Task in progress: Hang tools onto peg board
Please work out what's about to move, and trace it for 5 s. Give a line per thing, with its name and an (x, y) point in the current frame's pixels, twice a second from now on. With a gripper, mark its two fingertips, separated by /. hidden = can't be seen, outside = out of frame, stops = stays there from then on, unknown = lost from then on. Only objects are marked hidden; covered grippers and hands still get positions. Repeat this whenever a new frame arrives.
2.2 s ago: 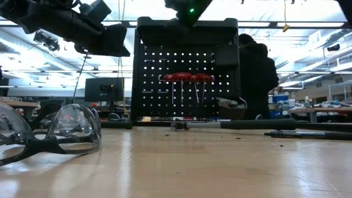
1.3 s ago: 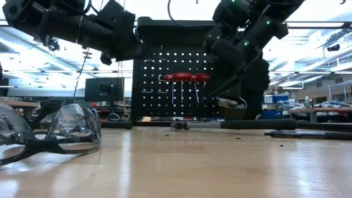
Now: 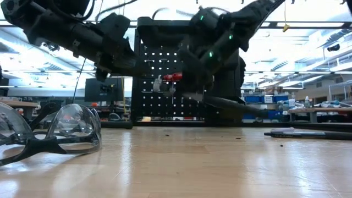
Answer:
claw hammer with black handle: (211, 100) (179, 84) (156, 71) (150, 54) (150, 51) (154, 48) (155, 44) (156, 42) (158, 43) (159, 47) (159, 51)
robot's left gripper: (145, 74)/(149, 70) (122, 64)/(127, 61) (125, 61)/(126, 55) (132, 42)/(132, 33) (139, 41)/(140, 33) (139, 47)/(141, 32) (154, 38)/(154, 23) (156, 35)/(156, 26) (156, 35)/(156, 26) (156, 35)/(156, 33) (156, 43)/(156, 41)
robot's right gripper: (175, 98)/(177, 99) (161, 73)/(165, 73) (134, 49)/(137, 53) (134, 29)/(137, 34) (135, 19)/(137, 24) (139, 20)/(140, 25) (137, 17)/(139, 22) (137, 9)/(138, 15) (136, 10)/(137, 16) (135, 13)/(136, 19) (136, 19)/(138, 28)

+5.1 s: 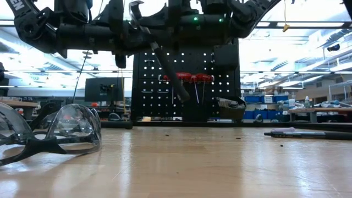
claw hammer with black handle: (159, 52) (156, 62) (155, 69) (156, 73) (156, 74) (157, 74) (155, 79) (156, 79) stops
robot's left gripper: (156, 43)/(156, 41) (152, 50)/(152, 49) (157, 50)/(159, 49) (158, 63)/(160, 62) (155, 63)/(157, 62) (157, 65)/(159, 65) (155, 71)/(157, 71) (154, 73)/(158, 73) (154, 74)/(158, 74) (150, 75)/(158, 76) (136, 69)/(145, 71)
robot's right gripper: (139, 20)/(142, 31) (176, 33)/(181, 46) (187, 66)/(195, 78) (183, 65)/(189, 73) (188, 70)/(193, 75) (187, 67)/(191, 73) (186, 66)/(190, 72) (186, 65)/(190, 72) (186, 66)/(190, 72) (186, 66)/(190, 72) (187, 69)/(190, 75)

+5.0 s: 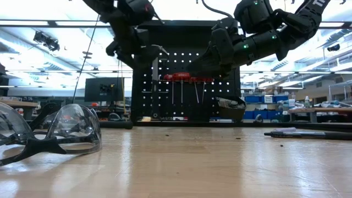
robot's left gripper: (136, 69)/(145, 71) (127, 51)/(133, 59) (148, 43)/(150, 54) (154, 41)/(155, 52) (155, 40)/(157, 51) (155, 47)/(157, 57) (156, 47)/(157, 57) (155, 49)/(156, 59) (155, 50)/(156, 59) (149, 37)/(153, 46) (124, 72)/(127, 72)
robot's right gripper: (187, 69)/(190, 75) (188, 72)/(191, 77) (189, 74)/(192, 80) (192, 84)/(197, 89) (193, 84)/(197, 89) (193, 84)/(197, 89) (193, 85)/(197, 90) (193, 85)/(197, 89) (193, 85)/(197, 90) (197, 92)/(202, 97) (192, 80)/(194, 84)

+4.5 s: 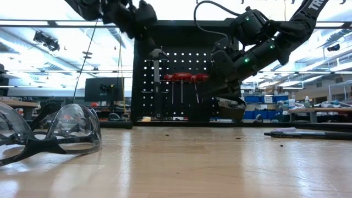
claw hammer with black handle: (86, 124) (86, 124) (86, 124) (89, 125) (101, 126) (107, 127) (107, 127) (109, 127) (112, 127) (111, 126) (92, 126)
robot's left gripper: (149, 37)/(153, 46) (124, 72)/(127, 72) (84, 105)/(93, 108) (86, 115)/(96, 117) (110, 132)/(117, 131) (119, 104)/(120, 107) (87, 109)/(94, 108) (63, 125)/(69, 128) (51, 123)/(55, 127) (71, 121)/(78, 126) (85, 99)/(88, 108)
robot's right gripper: (197, 92)/(202, 97) (192, 80)/(194, 84) (184, 72)/(187, 76) (182, 68)/(184, 72) (181, 67)/(184, 71) (184, 71)/(186, 74) (186, 73)/(187, 76) stops

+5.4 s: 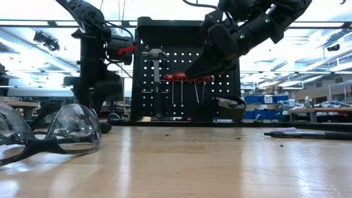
claw hammer with black handle: (92, 126) (88, 125) (86, 124) (97, 119) (109, 123) (110, 124) (110, 124) (119, 117) (133, 100) (141, 81) (146, 70)
robot's left gripper: (86, 113)/(95, 116) (86, 128)/(99, 129) (90, 129)/(92, 131) (95, 126)/(96, 127) (122, 105)/(122, 105) (129, 110)/(135, 110) (122, 135)/(129, 136) (132, 127)/(134, 128) (142, 95)/(144, 95) (154, 62)/(156, 62) (154, 46)/(156, 46)
robot's right gripper: (187, 74)/(188, 77) (187, 71)/(187, 74) (190, 75)/(189, 77) (190, 76)/(189, 77) (196, 87)/(196, 87) (192, 81)/(192, 82) (192, 81)/(192, 82) (195, 84)/(194, 85) (198, 89)/(198, 90) (203, 92)/(204, 92) (203, 86)/(204, 86)

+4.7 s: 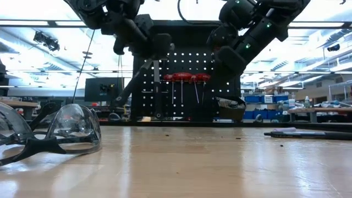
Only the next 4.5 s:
claw hammer with black handle: (145, 74) (146, 68) (147, 67) (146, 71) (149, 76) (152, 81) stops
robot's left gripper: (154, 56)/(156, 56) (154, 43)/(156, 43) (153, 50)/(155, 50) (151, 59)/(153, 59) (147, 63)/(154, 63) (143, 70)/(154, 71) (143, 69)/(152, 68) (156, 79)/(163, 77) (168, 60)/(171, 58) (175, 40)/(178, 36)
robot's right gripper: (204, 90)/(205, 90) (202, 85)/(203, 85) (200, 82)/(201, 83) (199, 81)/(200, 81) (199, 81)/(200, 81) (202, 84)/(202, 85) (210, 99)/(210, 98) (195, 77)/(198, 82) (199, 62)/(203, 68) (199, 79)/(204, 84)

